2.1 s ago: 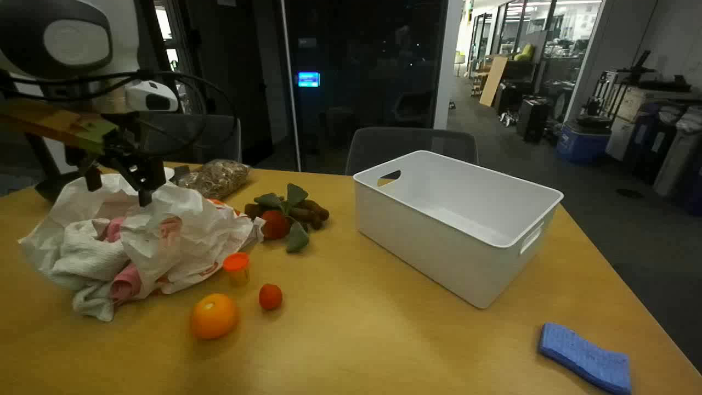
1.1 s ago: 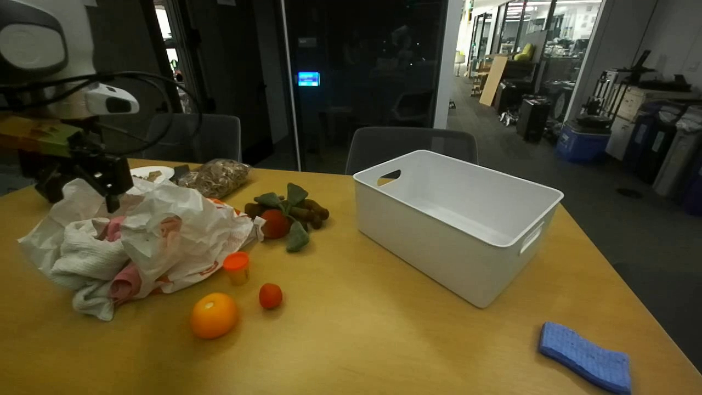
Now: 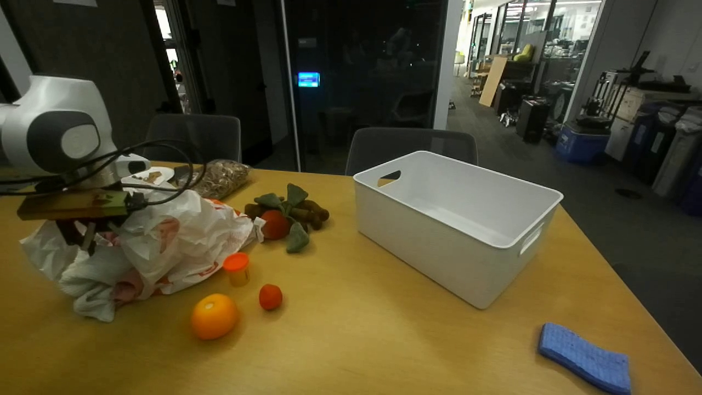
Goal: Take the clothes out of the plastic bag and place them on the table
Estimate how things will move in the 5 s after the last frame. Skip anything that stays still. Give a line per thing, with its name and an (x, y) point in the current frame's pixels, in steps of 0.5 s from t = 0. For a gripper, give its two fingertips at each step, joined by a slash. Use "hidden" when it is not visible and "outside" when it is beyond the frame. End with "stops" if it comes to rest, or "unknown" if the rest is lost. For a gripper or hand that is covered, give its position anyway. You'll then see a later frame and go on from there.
light grey cloth: (94, 275) (92, 271) (86, 257) (62, 228) (48, 201) (64, 192) (155, 209) (243, 230) (281, 287) (292, 309) (293, 311)
pink garment: (125, 271) (120, 268) (113, 252) (105, 216) (97, 190) (117, 188) (202, 211) (283, 238) (319, 297) (343, 323) (349, 327)
gripper: (137, 254)/(98, 258) (120, 253)/(109, 253) (110, 231)/(102, 231) (86, 200)/(77, 200) (61, 164)/(51, 164) (86, 158)/(77, 155) (158, 147)/(151, 142) (261, 206)/(256, 201) (301, 274)/(296, 270) (310, 243)/(293, 231) (221, 159)/(186, 149)

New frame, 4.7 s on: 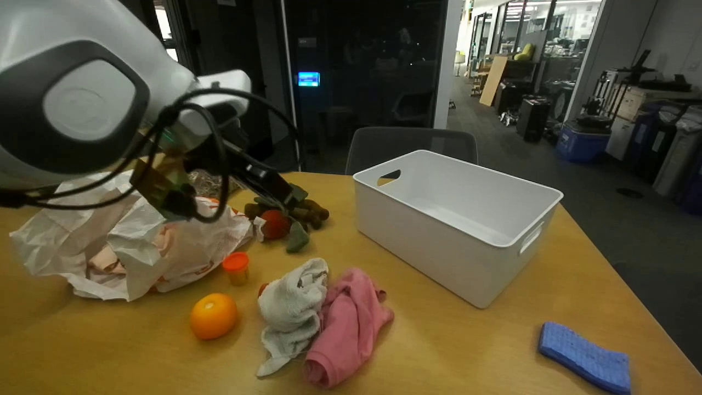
pale peach garment: (132, 252) (132, 252) (132, 252) (132, 252) (131, 252) (130, 252) (128, 252) (119, 251) (86, 253) (65, 226) (56, 197)
white plastic bag: (132, 236) (132, 236) (132, 237) (132, 237) (131, 238) (130, 238) (128, 238) (126, 238) (123, 243) stops
gripper: (294, 207)/(271, 196) (179, 152)/(140, 144) (117, 194)/(68, 192) (139, 217)/(91, 221) (161, 240)/(117, 242) (169, 249)/(133, 252) (161, 248)/(150, 248) (146, 243)/(141, 243) (87, 232)/(80, 230) (62, 196)/(54, 193) (48, 156)/(39, 154)

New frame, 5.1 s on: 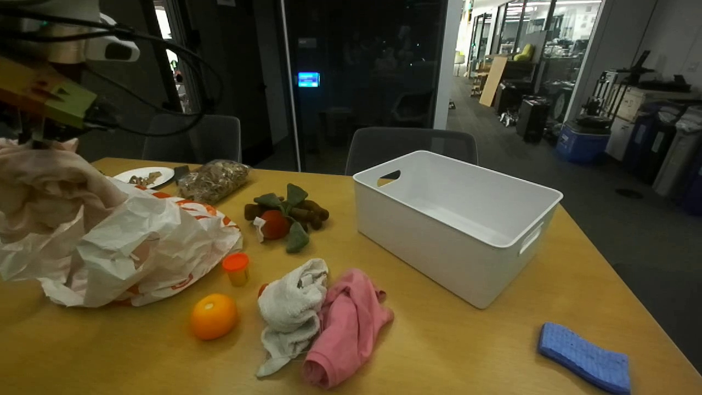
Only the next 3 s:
pale peach garment: (55, 193) (36, 199) (51, 179) (69, 156) (118, 151) (227, 166) (306, 210)
gripper: (42, 153)/(33, 150) outside outside (30, 104)/(19, 100) (89, 98)/(82, 95) (219, 112)/(214, 111) (313, 166)/(309, 166)

